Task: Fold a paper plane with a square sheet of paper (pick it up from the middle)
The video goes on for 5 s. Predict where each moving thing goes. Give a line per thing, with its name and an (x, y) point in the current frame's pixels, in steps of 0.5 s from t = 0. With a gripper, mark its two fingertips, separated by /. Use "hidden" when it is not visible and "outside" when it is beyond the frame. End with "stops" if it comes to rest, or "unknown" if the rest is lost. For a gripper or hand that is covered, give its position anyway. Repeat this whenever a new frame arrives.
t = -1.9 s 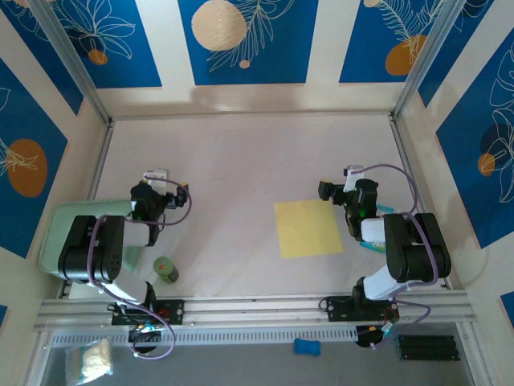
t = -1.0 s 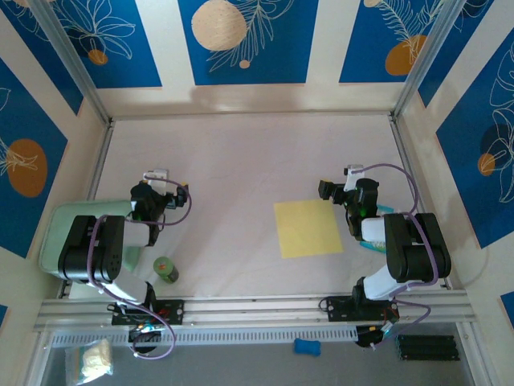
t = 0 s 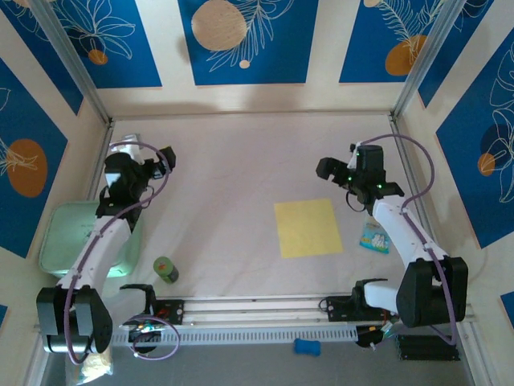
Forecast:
yellow paper sheet: (307, 228) (307, 228) (300, 222) (265, 204) (246, 195) (246, 195) (245, 197) (240, 209) (239, 214) stops
robot's left gripper: (140, 155)/(168, 149) (162, 171)/(184, 162) (167, 174)/(188, 164) (169, 179)/(189, 168) (175, 186)/(196, 175) (226, 191)/(250, 186) (238, 198)/(263, 197) (228, 218)/(252, 222) (228, 206)/(254, 208) (227, 209)/(250, 212) (229, 211)/(250, 213)
robot's right gripper: (323, 167)/(347, 176) (285, 212)/(309, 218) (274, 221)/(297, 227) (233, 192)/(254, 200) (233, 175)/(251, 187) (288, 172)/(306, 184) (299, 168)/(317, 182) (301, 168)/(320, 182) (307, 167)/(326, 181) stops

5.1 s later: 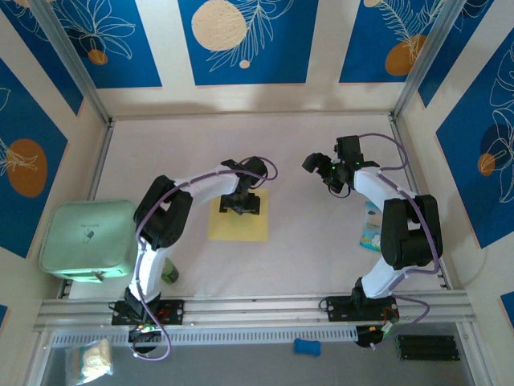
robot's left gripper: (229, 212)/(250, 213) (230, 211)/(250, 213) (236, 212)/(246, 213) (257, 197)/(263, 196) (243, 205)/(248, 204) (240, 210)/(244, 210) (238, 212)/(243, 211) (233, 213)/(245, 209) (231, 218)/(245, 213) (230, 219)/(241, 217) (229, 220)/(240, 217)
robot's right gripper: (308, 167)/(326, 181) (308, 167)/(326, 181) (309, 169)/(327, 183) (304, 169)/(322, 182) (286, 175)/(302, 186) (269, 199)/(274, 202) (258, 204)/(259, 204) (259, 206)/(260, 206) (258, 207)/(259, 207) (266, 194)/(269, 195) (267, 197)/(270, 199)

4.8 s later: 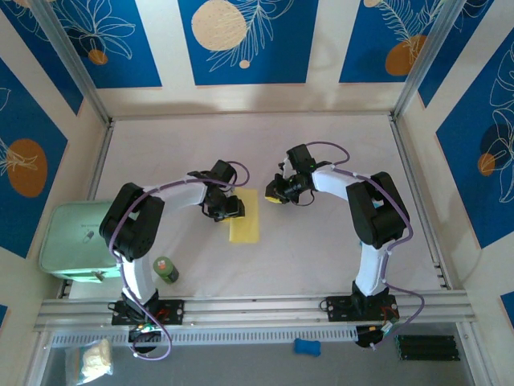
robot's left gripper: (229, 219)/(241, 217) (229, 220)/(240, 217) (229, 221)/(241, 218) (228, 222)/(241, 220) (228, 224)/(240, 221) (227, 224)/(240, 221) (227, 224)/(240, 222) (229, 219)/(243, 216) (236, 205)/(245, 202) (246, 211)/(248, 211) (245, 213)/(246, 213)
robot's right gripper: (267, 197)/(270, 198) (267, 197)/(269, 199) (263, 200)/(266, 201) (260, 203)/(262, 204) (257, 206)/(260, 207) (255, 207)/(257, 208) (254, 211)/(256, 211) stops

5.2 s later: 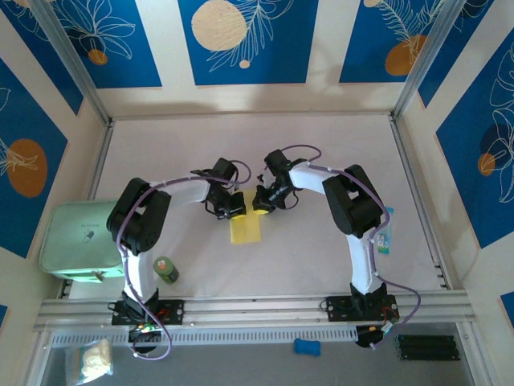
robot's left gripper: (242, 216)/(243, 215) (236, 217)/(237, 217) (230, 211)/(232, 211) (237, 211)/(239, 210) (220, 207)/(221, 206) (242, 205)/(243, 204) (221, 202)/(222, 201) (239, 193)/(241, 193) (226, 194)/(228, 193) (225, 185)/(227, 184) (236, 205)/(238, 204)

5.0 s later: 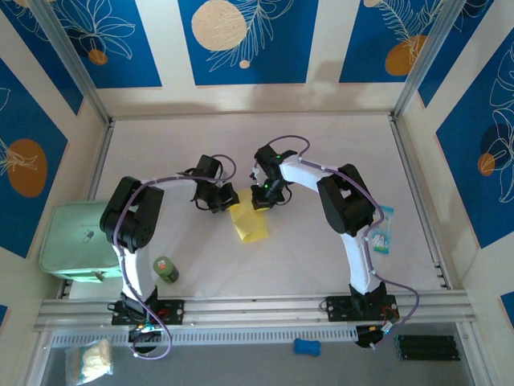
robot's left gripper: (237, 205)/(238, 204) (237, 206)/(237, 205) (237, 206)/(238, 205) (239, 204)/(239, 204) (237, 205)/(240, 203) (245, 220)/(246, 219) (243, 224)/(245, 223) (242, 226)/(244, 225) (247, 229)/(248, 228) (242, 244)/(242, 244) (249, 227)/(250, 227)
robot's right gripper: (259, 210)/(260, 210) (258, 209)/(259, 209) (247, 211)/(247, 211) (256, 212)/(256, 212) stops

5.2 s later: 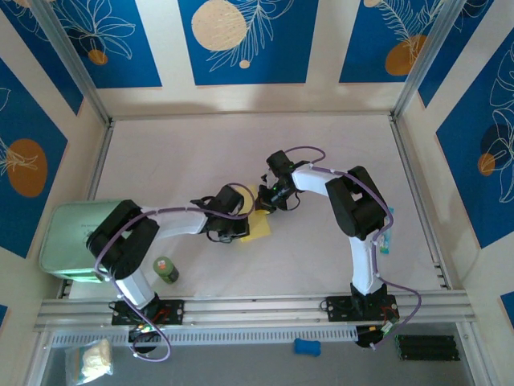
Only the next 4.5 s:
yellow paper sheet: (250, 213) (249, 213) (255, 215) (253, 209) (251, 203) stops
robot's left gripper: (246, 234)/(247, 234) (229, 242)/(230, 242) (241, 206)/(246, 204) (247, 207)/(251, 204) (246, 195)/(252, 191) stops
robot's right gripper: (259, 212)/(259, 212) (258, 212)/(258, 212) (265, 208)/(271, 210) (277, 202)/(284, 206) (277, 203)/(286, 209) (273, 201)/(282, 208) (272, 207)/(279, 213) (266, 215)/(272, 220) (266, 215)/(270, 218) (269, 217)/(269, 217)

